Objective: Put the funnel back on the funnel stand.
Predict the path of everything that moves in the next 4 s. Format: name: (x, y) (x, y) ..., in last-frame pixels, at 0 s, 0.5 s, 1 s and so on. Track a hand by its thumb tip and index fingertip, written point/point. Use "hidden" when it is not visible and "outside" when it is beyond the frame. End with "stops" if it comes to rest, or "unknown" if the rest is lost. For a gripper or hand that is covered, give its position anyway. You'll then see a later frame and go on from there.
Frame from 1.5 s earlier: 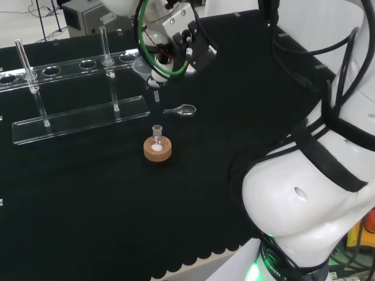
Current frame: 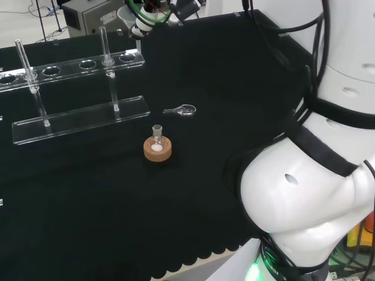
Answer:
translucent plastic funnel: (134, 24) (130, 27) (127, 30) (124, 33) (124, 40) (126, 45) (126, 52) stops
five-fingered robot hand: (134, 36)/(142, 24) (130, 39)/(139, 27) (127, 41)/(137, 29) (124, 44)/(134, 32) (124, 51)/(134, 38) (127, 57)/(136, 44) (124, 57)/(137, 44) (123, 51)/(140, 36) (124, 44)/(143, 28)

